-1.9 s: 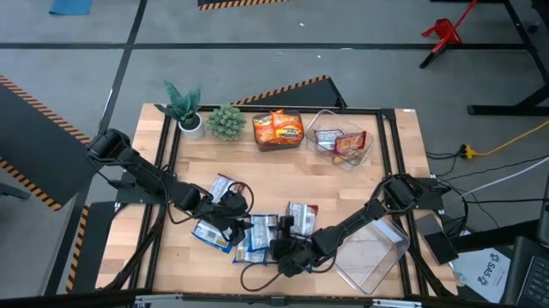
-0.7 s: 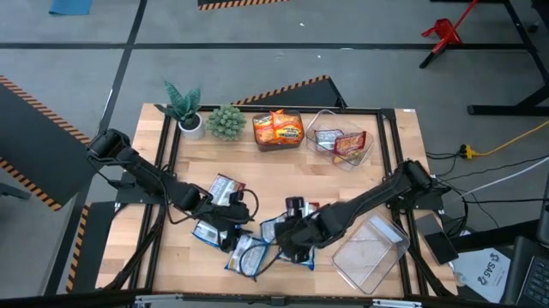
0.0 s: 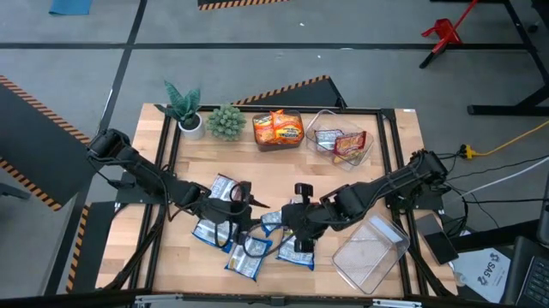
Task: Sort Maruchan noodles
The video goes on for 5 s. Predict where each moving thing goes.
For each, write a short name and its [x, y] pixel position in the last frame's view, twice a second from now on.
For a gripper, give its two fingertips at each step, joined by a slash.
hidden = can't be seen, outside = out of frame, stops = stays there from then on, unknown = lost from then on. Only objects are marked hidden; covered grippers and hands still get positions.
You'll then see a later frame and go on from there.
blue noodle packet: [278, 221] [276, 215] [273, 212] [278, 204] [295, 199] [334, 222] [361, 240] [367, 241] [366, 238] [370, 234] [373, 241]
robot's left gripper: [270, 208]/[269, 220] [270, 213]/[269, 224] [273, 205]/[273, 217] [276, 203]/[276, 210] [285, 196]/[286, 201] [330, 222]/[330, 226] [355, 241]/[354, 246] [356, 245]/[357, 250] [352, 248]/[353, 251] [366, 232]/[367, 235] [368, 248]/[369, 251]
robot's right gripper: [285, 217]/[285, 215] [284, 208]/[285, 206] [278, 210]/[278, 208] [302, 214]/[302, 206] [354, 225]/[356, 213] [359, 227]/[364, 217] [357, 224]/[362, 213] [355, 221]/[360, 210] [353, 218]/[358, 207] [352, 216]/[357, 205] [350, 213]/[355, 201]

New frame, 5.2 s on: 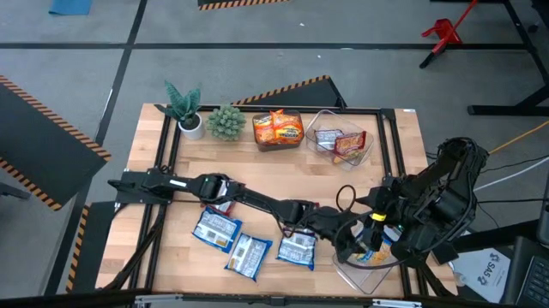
blue noodle packet: [372, 246] [371, 255] [363, 260] [359, 263] stops
blue noodle packet: [216, 230] [216, 230] [216, 230] [216, 230] [216, 230] [216, 230] [216, 230] [217, 229] [218, 229] [223, 228] [227, 228]
robot's left gripper: [364, 251]/[365, 254] [360, 257]/[361, 263] [360, 243]/[363, 252] [342, 231]/[344, 234] [290, 202]/[290, 213] [255, 223]/[256, 238] [235, 251]/[239, 263] [223, 248]/[229, 258] [221, 242]/[228, 250] [228, 240]/[234, 247] [232, 240]/[238, 248]
robot's right gripper: [350, 213]/[355, 201] [350, 213]/[355, 201] [351, 213]/[355, 202] [355, 232]/[360, 221] [350, 226]/[355, 215] [335, 241]/[336, 228] [286, 264]/[281, 252] [261, 263]/[255, 254] [265, 269]/[253, 254] [258, 257]/[249, 242] [257, 241]/[253, 235]

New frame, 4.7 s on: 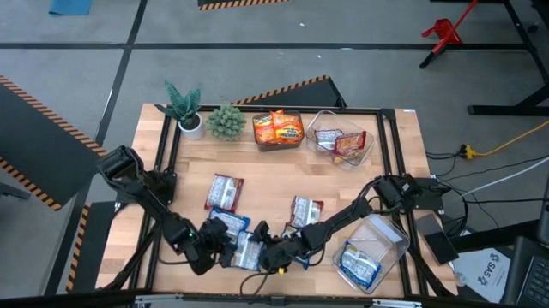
blue noodle packet: [247, 252] [253, 258] [254, 240] [258, 224] [266, 217] [268, 207] [266, 204] [264, 201] [273, 194] [288, 183] [336, 204]
robot's left gripper: [232, 239]/[238, 246] [231, 243]/[236, 252] [229, 247]/[228, 260] [252, 214]/[254, 228] [259, 207]/[261, 222] [261, 208]/[263, 223] [268, 199]/[269, 214] [270, 194]/[272, 206] [269, 192]/[271, 200] [282, 186]/[284, 192] [332, 208]/[333, 215]
robot's right gripper: [256, 250]/[249, 237] [258, 248]/[256, 245] [265, 247]/[263, 244] [271, 219]/[271, 215] [277, 212]/[276, 208] [281, 203]/[281, 199] [278, 201]/[277, 197] [277, 203]/[276, 198] [291, 211]/[287, 197] [341, 177]/[340, 161] [370, 152]/[371, 139]

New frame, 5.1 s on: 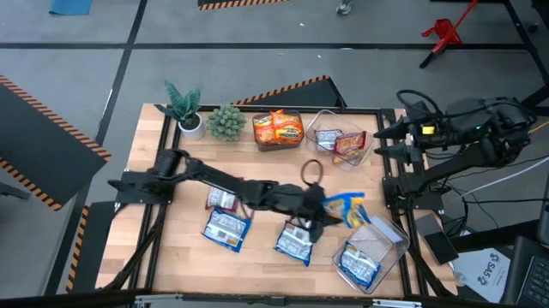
blue noodle packet: [347, 210] [371, 213] [373, 220] [375, 226] [376, 233] [373, 237] stops
robot's left gripper: [340, 213]/[341, 220] [367, 218]/[368, 225] [368, 227]/[370, 234] [373, 230]/[376, 235] [369, 236]/[371, 244] [370, 223]/[374, 235] [338, 213]/[336, 222] [255, 178]/[255, 196] [210, 173]/[220, 182] [211, 184]/[221, 188] [219, 190]/[227, 192]
robot's right gripper: [372, 152]/[372, 138] [373, 155]/[374, 141] [373, 152]/[375, 139] [372, 150]/[375, 137] [372, 150]/[375, 137] [372, 151]/[375, 137] [364, 165]/[367, 151] [334, 177]/[337, 164] [291, 195]/[294, 182] [281, 200]/[284, 188] [273, 197]/[276, 185]

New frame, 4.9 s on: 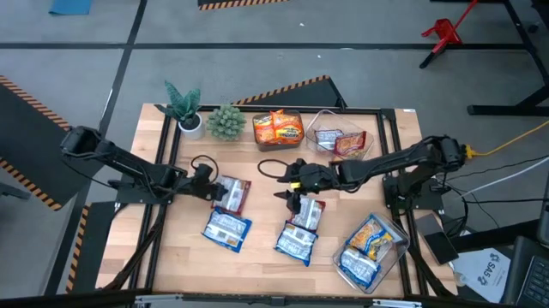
dark red noodle packet: [232, 194] [237, 193] [242, 189] [245, 174] [248, 159] [261, 140] [282, 121] [311, 111] [317, 115] [321, 119] [323, 122]
robot's left gripper: [218, 189]/[226, 192] [226, 190]/[229, 191] [237, 183]/[238, 183] [242, 167]/[242, 167] [238, 156]/[238, 156] [246, 140]/[246, 140] [275, 119]/[275, 119] [310, 108]/[310, 108] [320, 116]/[320, 116] [317, 115]/[317, 115] [319, 119]/[320, 120]
robot's right gripper: [275, 195]/[278, 183] [271, 199]/[274, 188] [267, 192]/[270, 179] [278, 179]/[284, 169] [269, 166]/[275, 155] [282, 156]/[284, 146] [336, 129]/[336, 118] [344, 127]/[345, 115] [344, 120]/[347, 109] stops

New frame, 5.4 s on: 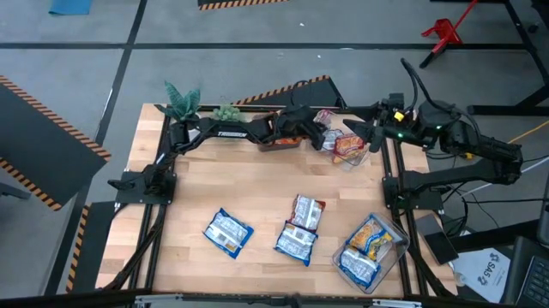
dark red noodle packet: [323, 123] [322, 126] [327, 132] [331, 137] [330, 138] [330, 138] [333, 137] stops
clear plastic container: [340, 139] [340, 139] [340, 140] [341, 140] [341, 141] [342, 141] [346, 142] stops
dark red noodle packet: [350, 145] [349, 147] [350, 148] [350, 149] [350, 149] [352, 149] [355, 149] [359, 150] stops
robot's left gripper: [326, 124]/[328, 127] [308, 107]/[308, 107] [322, 131]/[322, 131] [333, 130]/[333, 130] [313, 102]/[313, 102] [309, 101]/[309, 101] [307, 103]/[307, 103] [305, 104]/[305, 104] [301, 106]/[301, 106] [284, 121]/[284, 122] [264, 179]/[264, 186]
robot's right gripper: [343, 120]/[348, 109] [339, 123]/[348, 113] [340, 123]/[348, 113] [339, 131]/[353, 123] [333, 141]/[346, 135] [328, 133]/[342, 128] [335, 147]/[345, 141] [337, 146]/[346, 141] [335, 149]/[343, 144] [329, 158]/[334, 151] [322, 200]/[329, 193]

